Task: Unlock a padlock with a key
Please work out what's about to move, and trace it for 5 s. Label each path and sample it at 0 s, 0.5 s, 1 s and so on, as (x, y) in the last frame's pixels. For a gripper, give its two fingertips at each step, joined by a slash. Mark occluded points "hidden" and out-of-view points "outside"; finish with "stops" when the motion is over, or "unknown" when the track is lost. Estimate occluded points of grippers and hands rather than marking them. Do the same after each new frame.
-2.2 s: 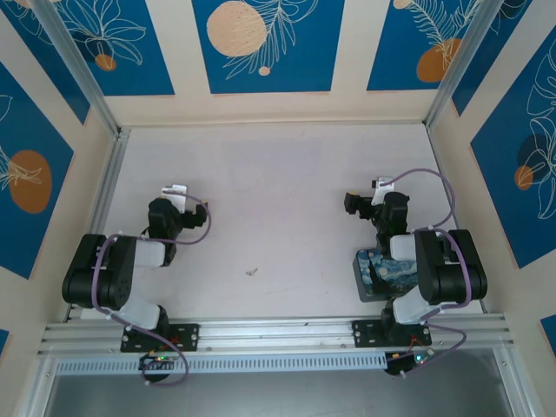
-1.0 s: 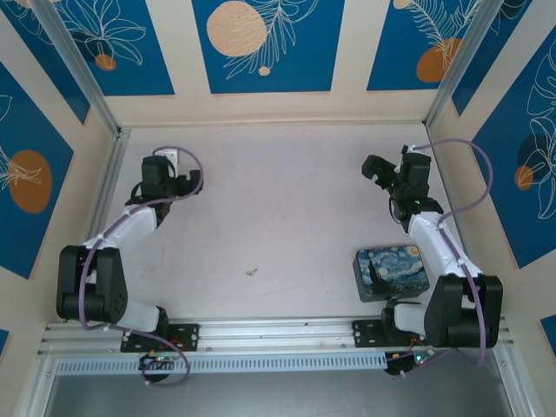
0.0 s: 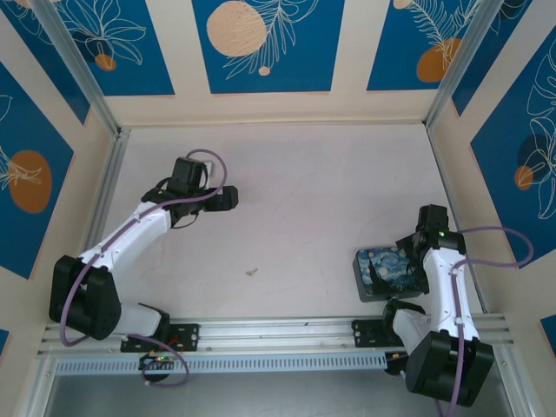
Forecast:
blue painted tin box: (391, 274) (382, 265) (356, 256) (329, 248) (319, 244) (319, 244) (313, 242) (302, 240) (291, 238) stops
small blue padlock: (393, 301) (387, 292) (365, 280) (343, 268) (334, 263) (333, 264) (324, 264) (311, 263) (297, 262) stops
robot's left gripper: (200, 195)/(229, 195) (201, 197)/(231, 198) (206, 199)/(236, 198) (225, 222)/(253, 215) (263, 244)/(290, 236) (285, 239)/(310, 227) (273, 221)/(294, 205) (261, 204)/(280, 186) (243, 206)/(264, 189) (250, 231)/(273, 215) (262, 227)/(286, 212)
robot's right gripper: (417, 254)/(434, 284) (407, 244)/(423, 274) (339, 205)/(359, 229) (343, 183)/(364, 207) (344, 198)/(366, 219) (340, 206)/(360, 227) (321, 215)/(342, 236) (311, 206)/(328, 230) (314, 200)/(334, 222) (316, 214)/(338, 234) (311, 214)/(332, 235)

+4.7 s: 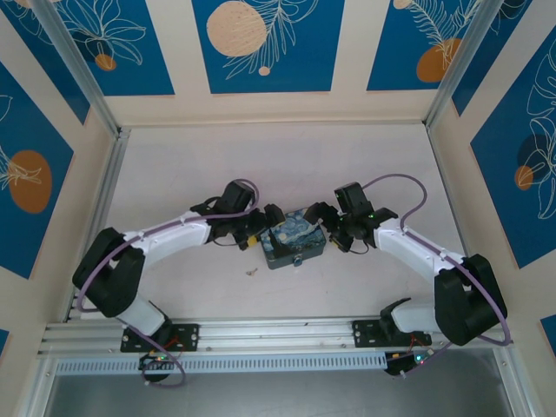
blue painted tin box: (291, 238) (295, 232) (293, 228) (293, 226) stops
small blue padlock: (297, 262) (294, 255) (291, 252) (292, 250) (292, 249) hidden hidden hidden hidden hidden hidden
robot's left gripper: (257, 235)/(280, 220) (262, 221)/(285, 206) (261, 215)/(283, 199) (261, 215)/(284, 199) (245, 210)/(268, 195) (224, 213)/(249, 201) (207, 210)/(232, 196) (200, 209)/(224, 193) (199, 214)/(224, 198) stops
robot's right gripper: (314, 217)/(336, 237) (311, 211)/(330, 233) (310, 205)/(328, 229) (312, 201)/(329, 225) (331, 195)/(351, 217) (294, 234)/(318, 244) (259, 255)/(278, 263) (244, 259)/(260, 265) (244, 265)/(260, 271) (274, 263)/(293, 267) (290, 241)/(308, 243)

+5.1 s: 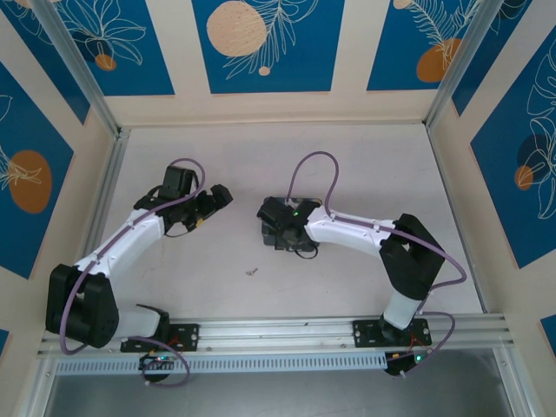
blue painted tin box: (291, 222) (289, 211) stops
small metal keys: (251, 272) (251, 272) hidden hidden hidden hidden hidden hidden (336, 267) stops
robot's left gripper: (199, 213)/(224, 198) (197, 213)/(222, 197) (192, 211)/(217, 195) (188, 209)/(213, 193) (189, 211)/(214, 195) (191, 211)/(214, 194) (199, 215)/(221, 199) (226, 220)/(250, 207) (234, 217)/(258, 204) stops
robot's right gripper: (290, 236)/(308, 237) (286, 226)/(303, 226) (258, 253)/(276, 254) (253, 264)/(269, 268) (249, 266)/(260, 269) (255, 270)/(256, 271) (294, 267)/(295, 267) (330, 256)/(352, 265) (330, 251)/(348, 261) (324, 250)/(341, 259) (330, 255)/(346, 265)

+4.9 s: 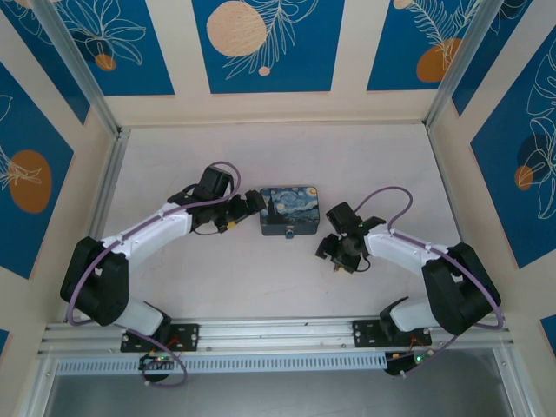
robot's right gripper: (328, 254)/(345, 263) (335, 262)/(351, 272) (341, 260)/(350, 267) (341, 263)/(351, 276) (342, 265)/(351, 278) (342, 265)/(351, 277) (341, 266)/(346, 272) (342, 265)/(344, 266) (341, 254)/(342, 255) (332, 253)/(349, 262) (319, 262)/(337, 264)

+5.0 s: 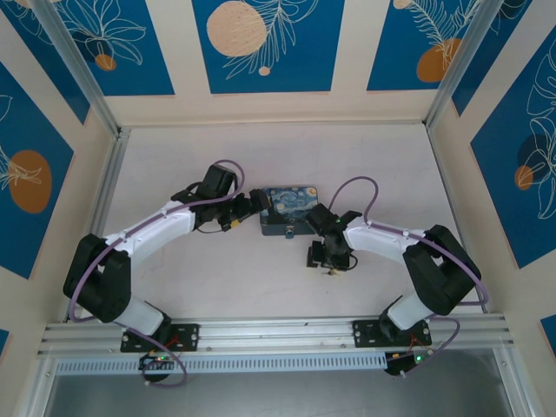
small metal keys: (332, 272) (331, 276) (331, 280) (331, 281) (331, 281) (328, 280) hidden hidden (321, 216) (315, 210) (314, 209)
robot's left gripper: (239, 216)/(264, 204) (239, 216)/(264, 204) (239, 216)/(264, 204) (242, 216)/(267, 204) (247, 216)/(271, 204) (249, 218)/(273, 206) (248, 216)/(272, 205) (253, 209)/(274, 200) (280, 211)/(291, 210) (297, 208)/(309, 209) (305, 204)/(314, 205)
robot's right gripper: (319, 262)/(337, 264) (316, 271)/(334, 272) (328, 267)/(346, 275) (336, 272)/(348, 287) (333, 271)/(343, 284) (333, 273)/(336, 277) (336, 275)/(337, 276) (348, 242)/(348, 244) (327, 208)/(328, 209) (322, 203)/(323, 204) (322, 203)/(323, 204)

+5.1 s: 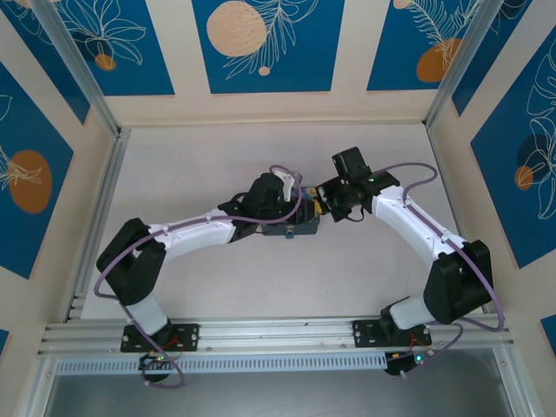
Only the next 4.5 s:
small metal keys: (314, 209) (314, 209) (314, 208) (314, 208) (319, 195) (315, 216) stops
robot's left gripper: (305, 205)/(314, 206) (308, 204)/(314, 205) (313, 205)/(313, 205) (312, 205)/(312, 205) (314, 195)/(314, 195) (311, 217)/(311, 217) stops
robot's right gripper: (322, 203)/(323, 204) (323, 202)/(323, 203) (323, 202)/(324, 203) (331, 190)/(337, 207) (358, 200)/(363, 215) (344, 187)/(348, 194) (330, 199)/(334, 204) (329, 211)/(333, 215) (322, 211)/(327, 215) (338, 204)/(342, 208)

